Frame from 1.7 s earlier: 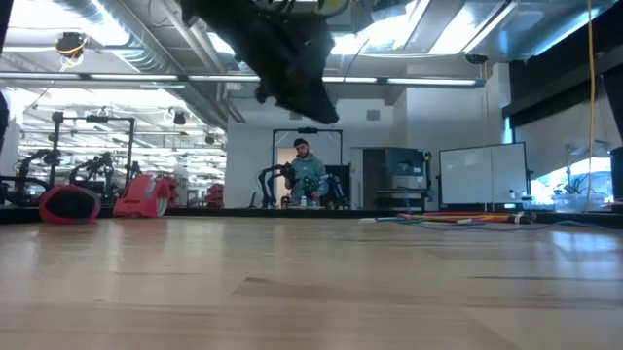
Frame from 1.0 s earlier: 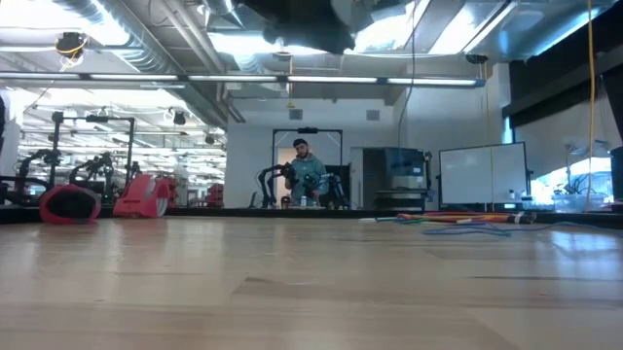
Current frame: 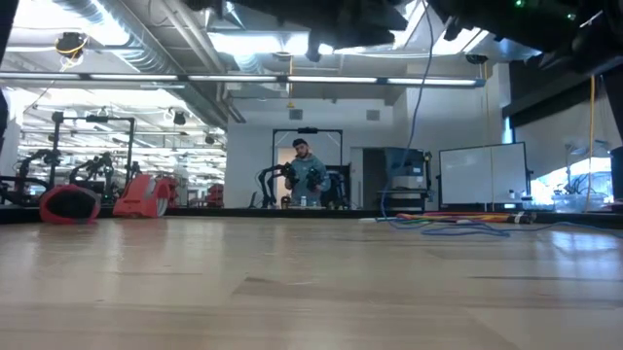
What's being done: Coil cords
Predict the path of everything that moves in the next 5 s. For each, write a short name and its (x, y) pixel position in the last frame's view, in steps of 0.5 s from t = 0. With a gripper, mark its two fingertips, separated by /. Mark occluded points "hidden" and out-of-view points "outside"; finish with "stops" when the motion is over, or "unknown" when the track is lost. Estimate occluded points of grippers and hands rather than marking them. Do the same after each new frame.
blue cord: (443, 199) (444, 201) (445, 203) (446, 204) (446, 204) (455, 221) (448, 224) (429, 220) (432, 223) (427, 220) (422, 216)
black spool: hidden hidden hidden hidden hidden hidden (381, 7) (363, 33) (359, 59) (358, 45) (357, 32)
robot's left gripper: (395, 30)/(407, 18) (423, 34)/(435, 20) (429, 41)/(440, 26) (437, 34)/(448, 18) (444, 46)/(455, 31) (448, 46)/(449, 45) (349, 67)/(349, 67) (325, 6)/(325, 6) (374, 33)/(375, 32) (389, 32)/(390, 31) (382, 64)/(390, 60)
robot's right gripper: outside outside outside outside outside outside outside (383, 43)/(383, 43) (377, 66)/(377, 66) (373, 46)/(373, 46) (372, 29)/(372, 29)

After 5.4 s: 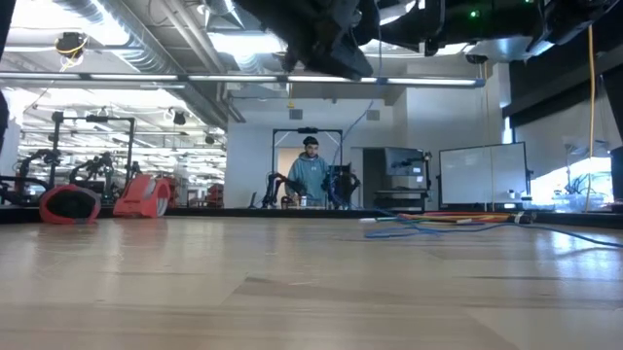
black spool: (356, 21) (357, 20) (357, 21) (358, 13) (364, 33) (371, 54) (364, 67) (366, 65) (365, 63) (363, 57) (362, 53)
robot's left gripper: (362, 76)/(371, 72) (377, 72)/(384, 66) (391, 82)/(395, 77) (375, 100)/(375, 100) (342, 88)/(342, 88) (328, 48)/(329, 47) (368, 40)/(369, 39) (387, 41)/(388, 40) (383, 45)/(390, 39) (391, 25)/(401, 15) (383, 33)/(392, 27)
robot's right gripper: (372, 34)/(372, 34) (372, 35)/(372, 35) (372, 36)/(372, 36) (373, 22)/(373, 22) (391, 22)/(391, 22) (393, 53)/(393, 53) (377, 80)/(377, 80) (377, 73)/(377, 73) stops

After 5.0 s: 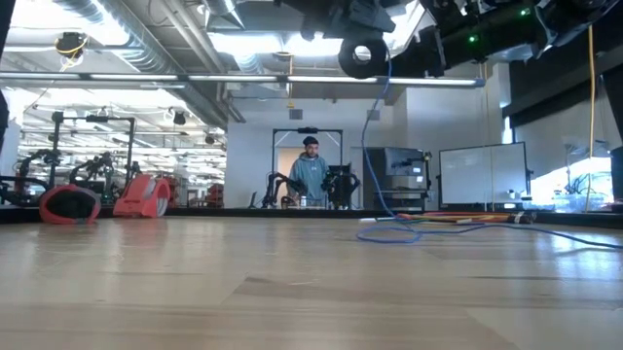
blue cord: (423, 212) (423, 212) (421, 210) (417, 207) (418, 206) (419, 207) (418, 209) (415, 209) stops
black spool: (362, 53) (361, 45) (360, 40) (359, 37) (359, 35) (359, 36) (360, 37) (360, 36) (364, 34) stops
robot's left gripper: (383, 33)/(392, 27) (381, 31)/(392, 22) (380, 22)/(390, 13) (372, 4)/(379, 1) outside (366, 17)/(372, 16) (368, 18)/(369, 18) (367, 19)/(368, 19) (368, 18)/(368, 18) (376, 10)/(376, 10) (377, 9)/(377, 9)
robot's right gripper: (376, 71)/(376, 71) (376, 71)/(376, 71) (372, 61)/(372, 61) (372, 61)/(372, 61) (371, 59)/(371, 59) (372, 59)/(372, 59) (371, 56)/(371, 56) (375, 55)/(375, 57) (411, 4)/(411, 9) (386, 25)/(383, 31) (378, 32)/(377, 33)

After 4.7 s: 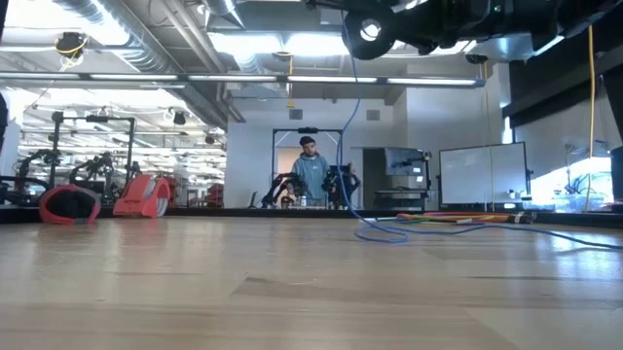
blue cord: (411, 209) (411, 209) (434, 209) (458, 209) (458, 206) (457, 204) (456, 200) (455, 195) stops
black spool: (369, 32) (366, 33) (362, 33) (358, 32) (362, 24) (363, 19) (357, 24) (357, 29) stops
robot's left gripper: (376, 9)/(376, 9) (377, 8)/(377, 8) (371, 1)/outside outside (410, 41)/(419, 35) (401, 64)/(409, 60) (368, 73)/(375, 69) (343, 60)/(348, 56) (352, 52)/(358, 48) (347, 35)/(351, 27) (358, 47)/(363, 41)
robot's right gripper: (383, 21)/(380, 27) (377, 34)/(377, 34) (376, 39)/(376, 39) (373, 35)/(373, 35) (373, 36)/(373, 36) (372, 18)/(372, 18) (372, 31)/(372, 31) stops

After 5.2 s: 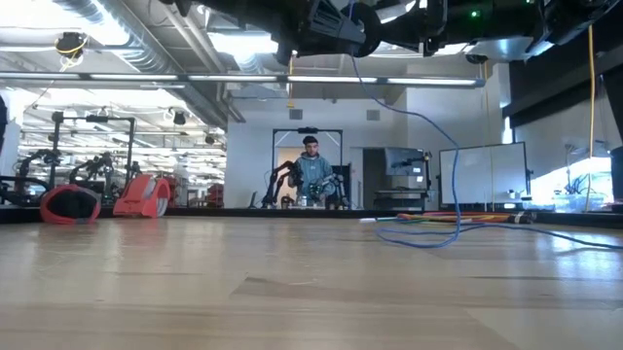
blue cord: (454, 194) (454, 197) (458, 197) (456, 199) (448, 203) (437, 202) (424, 198) (413, 195) (401, 191) (389, 188) (386, 190)
black spool: (357, 30) (357, 29) (353, 31) (356, 12) (364, 5) (374, 3) (381, 7) (381, 17) (398, 13) (420, 7) (417, 8)
robot's left gripper: (358, 47)/(363, 40) (363, 36)/(363, 35) (397, 37)/(397, 36) (384, 62)/(384, 62) (374, 74)/(374, 74) (359, 85)/(359, 85) (340, 66)/(340, 66) (328, 78)/(328, 78) (325, 76)/(325, 76) (323, 79)/(323, 79) (321, 78)/(321, 78)
robot's right gripper: (372, 33)/(372, 33) (372, 33)/(372, 33) (362, 33)/(362, 33) (362, 15)/(362, 16) (375, 4)/(375, 4) outside (398, 2)/(397, 3) (398, 13)/(398, 13) (404, 11)/(404, 11) outside (432, 1)/(431, 1)

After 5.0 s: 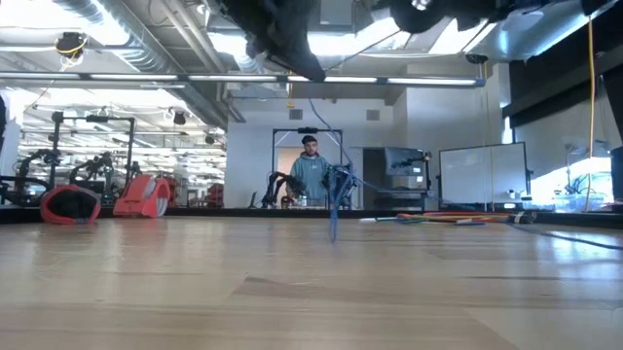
blue cord: (386, 190) (389, 151) (397, 167) (401, 158) (405, 145) (416, 145) (427, 166) (438, 186) (455, 194) (462, 192) (462, 187)
black spool: (417, 8) (359, 74) (340, 57) hidden hidden hidden hidden hidden hidden hidden hidden
robot's left gripper: (321, 78)/(321, 78) (320, 11)/(320, 10) (356, 15)/(356, 15) (359, 48)/(360, 48) (362, 41)/(363, 41) (362, 43)/(362, 43) (365, 36)/(365, 36) (368, 32)/(368, 32) (358, 41)/(367, 37) (369, 88)/(378, 87) (382, 83)/(392, 79)
robot's right gripper: (432, 1)/(431, 1) (374, 68)/(374, 68) (354, 64)/(354, 64) (352, 12)/(353, 12) outside outside outside outside outside stops

